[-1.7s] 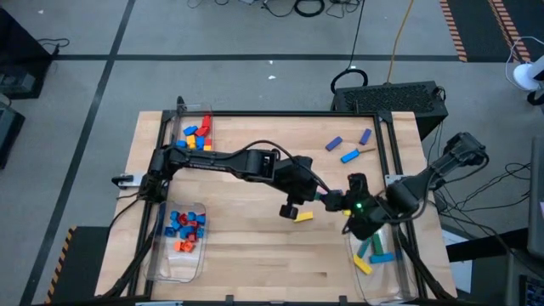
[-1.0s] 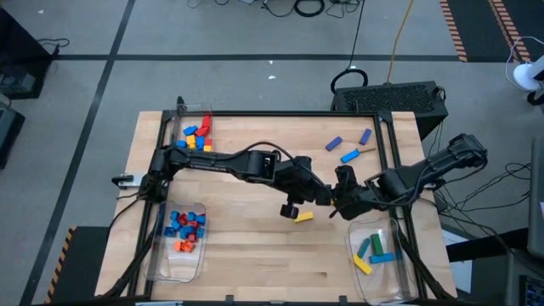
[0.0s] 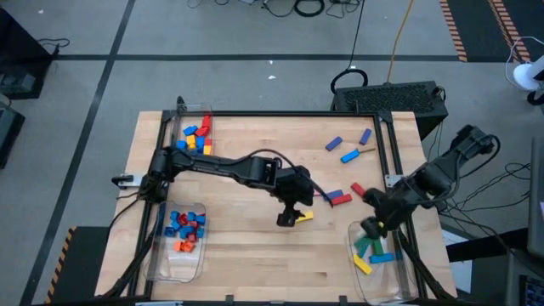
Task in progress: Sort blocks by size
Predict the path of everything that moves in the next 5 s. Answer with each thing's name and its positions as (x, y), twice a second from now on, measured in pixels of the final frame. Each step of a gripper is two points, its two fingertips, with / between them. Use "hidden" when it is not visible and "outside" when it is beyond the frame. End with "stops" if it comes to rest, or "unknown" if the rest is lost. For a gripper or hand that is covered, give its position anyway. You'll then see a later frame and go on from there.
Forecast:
light green block: (362, 242) (372, 257) (382, 271) (390, 283) stops
yellow block: (303, 217) (303, 217) (303, 217) (304, 217) (305, 215) (312, 208) (322, 199) (324, 197) (325, 196) (326, 196) (336, 206)
robot's left gripper: (308, 197)/(305, 214) (308, 206)/(306, 223) (305, 212)/(305, 228) (303, 209)/(304, 224) (303, 211)/(303, 218) (310, 206)/(309, 211) (321, 195)/(320, 202) (324, 195)/(323, 201) (325, 193)/(325, 200) (329, 192)/(329, 200) (324, 183)/(323, 200)
robot's right gripper: (366, 236)/(368, 235) (393, 250)/(395, 249) (390, 260)/(396, 255) (384, 253)/(392, 248) (384, 253)/(392, 248) (344, 227)/(350, 225) (333, 202)/(338, 201) (328, 200)/(334, 199) (332, 198)/(337, 197) (332, 196)/(335, 196) (345, 210)/(346, 209)

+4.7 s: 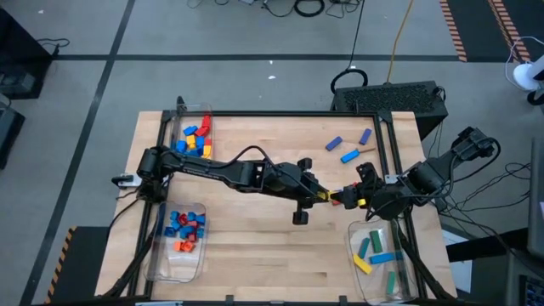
yellow block: (326, 196) (342, 214) (358, 232) (374, 250) stops
pink block: hidden hidden hidden hidden (314, 190) (316, 187) (321, 176) (326, 172) (329, 175) (332, 179) (351, 207)
robot's left gripper: (329, 192)/(329, 199) (320, 182)/(319, 201) (316, 188)/(315, 203) (315, 187)/(314, 202) (312, 187)/(313, 196) (311, 186)/(312, 191) (321, 170)/(321, 176) (324, 168)/(324, 174) (326, 171)/(325, 178) (329, 174)/(328, 181) (328, 174)/(326, 189)
robot's right gripper: (332, 196)/(333, 196) (360, 225)/(361, 224) (385, 241)/(387, 240) (377, 246)/(386, 238) (372, 250)/(380, 244) (355, 236)/(361, 232) (343, 214)/(349, 212) (340, 187)/(345, 185) (335, 176)/(340, 175) (333, 180)/(336, 179) (347, 205)/(348, 205)

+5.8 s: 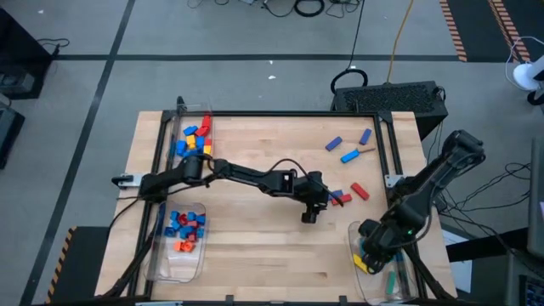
long purple block: (332, 195) (332, 195) (332, 195) (333, 195) (335, 194) (344, 192) (344, 198) (344, 203) (345, 206) (348, 205) (350, 202)
robot's left gripper: (328, 196)/(326, 208) (327, 191)/(327, 203) (328, 187)/(329, 199) (326, 191)/(328, 203) (325, 194)/(326, 199) (339, 187)/(338, 194) (339, 192)/(338, 199) (339, 200)/(337, 207) (340, 198)/(338, 206) (343, 197)/(341, 204) (345, 197)/(343, 204)
robot's right gripper: (384, 261)/(385, 260) (378, 268)/(384, 262) (378, 270)/(387, 263) (378, 270)/(387, 263) (366, 260)/(373, 255) (353, 209)/(358, 209) (353, 197)/(356, 197) (352, 203)/(352, 203) (350, 201)/(352, 202) (351, 205)/(354, 205) (362, 208)/(364, 208)

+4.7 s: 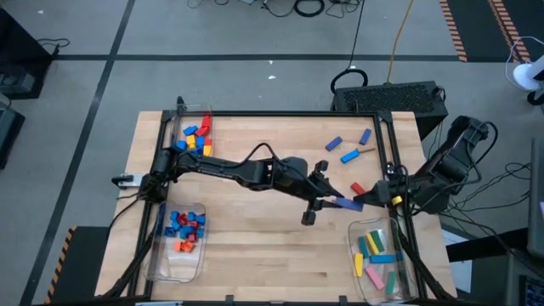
long purple block: (349, 204) (351, 200) (350, 201) (365, 220) (372, 240) (376, 258) (380, 269) (382, 276) stops
red block: (342, 204) (342, 204) (342, 204) (342, 204) (342, 204) (342, 204) (342, 204) (342, 203) (348, 196) (344, 191) (339, 190)
robot's left gripper: (344, 195)/(343, 203) (346, 195)/(344, 203) (346, 195)/(344, 203) (344, 194)/(342, 205) (340, 195)/(337, 212) (339, 193)/(337, 209) (338, 195)/(337, 208) (336, 200)/(336, 209) (343, 194)/(342, 200) (340, 187)/(337, 193) (333, 187)/(331, 192)
robot's right gripper: (354, 202)/(356, 203) (361, 207)/(363, 207) (357, 204)/(358, 204) (364, 216)/(365, 216) (402, 243)/(403, 242) (393, 261)/(399, 257) (392, 265)/(400, 260) (393, 265)/(401, 260) (358, 239)/(364, 236) (360, 201)/(361, 198) (359, 190)/(362, 184)

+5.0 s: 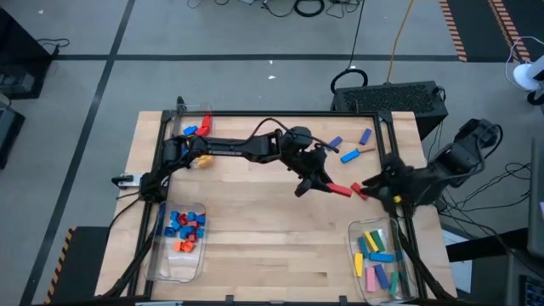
red block: (339, 190) (339, 193) (341, 197) (356, 204) (373, 232) hidden hidden (380, 244) stops
red block: (360, 190) hidden hidden (360, 190) (360, 190) (360, 190) hidden hidden (360, 190) (352, 185) (345, 180)
robot's left gripper: (333, 187)/(331, 192) (333, 189)/(331, 194) (335, 195)/(333, 200) (338, 187)/(335, 198) (332, 180)/(330, 191) (329, 180)/(328, 191) (325, 179)/(325, 189) (326, 157)/(324, 171) (314, 144)/(312, 160) (314, 141)/(313, 157) (313, 140)/(313, 155)
robot's right gripper: (359, 190)/(362, 184) (340, 201)/(345, 189) (343, 203)/(346, 196) (357, 209)/(359, 205) (383, 237)/(385, 233) (378, 253)/(385, 240) (363, 204)/(374, 195) (360, 197)/(369, 190) (356, 198)/(366, 190) (361, 193)/(365, 190) (350, 187)/(353, 184)

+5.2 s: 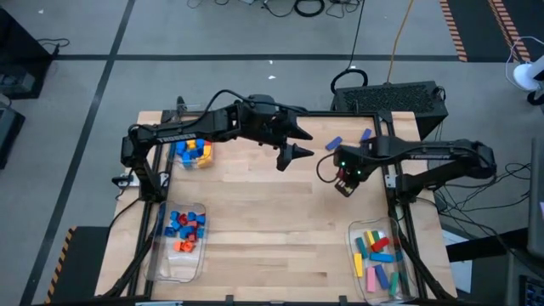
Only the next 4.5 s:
red block: (343, 178) (360, 202) (373, 239) (363, 245) (355, 246) stops
robot's left gripper: (313, 139)/(314, 154) (313, 142)/(314, 157) (313, 141)/(314, 155) (313, 138)/(314, 154) (309, 141)/(311, 157) (300, 142)/(302, 157) (297, 140)/(298, 156) (285, 137)/(286, 152) (280, 139)/(280, 154) (281, 135)/(282, 150)
robot's right gripper: (346, 184)/(349, 181) (364, 202)/(366, 198) (378, 231)/(379, 226) (378, 249)/(380, 242) (371, 236)/(376, 222) (342, 168)/(354, 162) (345, 145)/(358, 148) (335, 133)/(345, 141) (327, 142)/(336, 149) (323, 140)/(326, 141)

